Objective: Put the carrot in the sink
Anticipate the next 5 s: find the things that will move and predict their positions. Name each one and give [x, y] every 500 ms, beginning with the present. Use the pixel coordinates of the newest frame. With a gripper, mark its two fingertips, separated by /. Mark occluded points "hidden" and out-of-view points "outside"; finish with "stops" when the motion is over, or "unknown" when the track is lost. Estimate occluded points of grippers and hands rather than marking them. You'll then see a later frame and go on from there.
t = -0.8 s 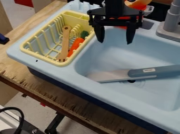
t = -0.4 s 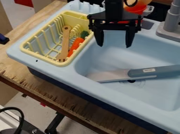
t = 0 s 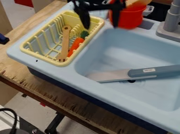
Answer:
orange toy carrot: [77, 44] [77, 44] [77, 44] [77, 44] [77, 44] [77, 44] [77, 44] [77, 44] [74, 46] [72, 47] [73, 43]
black robot gripper: [87, 29]/[115, 27] [66, 25]/[91, 22] [54, 30]/[76, 27] [57, 46]/[77, 45] [58, 45]/[77, 44] [59, 43]/[77, 41] [59, 46]/[80, 44] [61, 48]/[81, 45] [63, 49]/[82, 44] [67, 49]/[82, 44] [67, 44]/[83, 42]

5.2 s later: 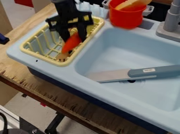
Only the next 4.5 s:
orange toy carrot: [73, 41] [76, 27] [95, 33] [132, 53] [140, 61] [122, 59] [116, 60] [114, 61] stops
black robot gripper: [67, 42]/[83, 41] [68, 31]/[85, 27] [86, 38]/[105, 32] [122, 57]/[141, 50] [132, 66]/[150, 60] [116, 64]/[133, 59] [110, 65]/[132, 59] [108, 64]/[133, 57] [109, 53]/[137, 45] [109, 50]/[138, 44]

